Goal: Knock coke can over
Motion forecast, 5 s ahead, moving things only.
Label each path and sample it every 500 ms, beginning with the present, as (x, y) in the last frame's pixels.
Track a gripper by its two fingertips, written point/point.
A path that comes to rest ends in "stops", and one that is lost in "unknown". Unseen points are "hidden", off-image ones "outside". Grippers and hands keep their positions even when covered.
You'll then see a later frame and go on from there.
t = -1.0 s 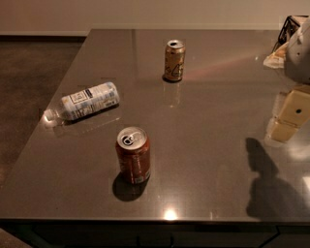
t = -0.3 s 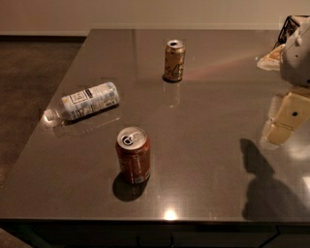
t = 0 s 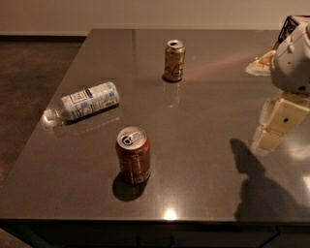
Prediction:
red coke can: (133, 155) (133, 155) (133, 155) (133, 155) (133, 155) (133, 154) (139, 147) (161, 126) (189, 112) (203, 112) (209, 114)
robot gripper: (259, 151)/(248, 70) (221, 165)/(210, 83) (186, 174)/(175, 92) (161, 185)/(149, 101) (139, 195)/(128, 111) (128, 178)/(123, 126) (128, 162)/(127, 125) (152, 138)/(150, 104) (180, 122)/(178, 90) (194, 122)/(192, 91) (201, 126)/(198, 94)

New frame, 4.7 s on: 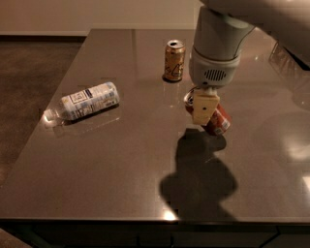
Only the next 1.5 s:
red coke can: (208, 111) (210, 116) (208, 120) (201, 132)
robot gripper: (199, 123)/(197, 91) (202, 128)/(199, 96) (201, 133)/(199, 100) (200, 151)/(196, 96)

